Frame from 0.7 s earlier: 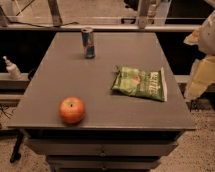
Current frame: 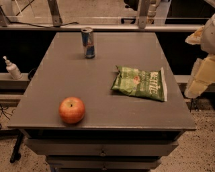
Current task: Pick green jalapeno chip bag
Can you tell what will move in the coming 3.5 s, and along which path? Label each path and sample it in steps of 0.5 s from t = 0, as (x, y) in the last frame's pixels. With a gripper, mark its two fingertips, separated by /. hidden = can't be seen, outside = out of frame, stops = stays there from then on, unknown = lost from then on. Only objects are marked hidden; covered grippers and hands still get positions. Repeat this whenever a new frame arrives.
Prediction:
green jalapeno chip bag: (140, 83) (140, 83) (140, 83) (140, 83) (140, 83) (136, 80) (130, 75) (125, 71)
robot gripper: (188, 96)/(186, 41) (176, 97)/(177, 50) (165, 97)/(167, 57) (155, 97)/(157, 62) (145, 96)/(147, 67) (139, 88)/(142, 69) (133, 80)/(136, 66) (129, 73)/(132, 62)

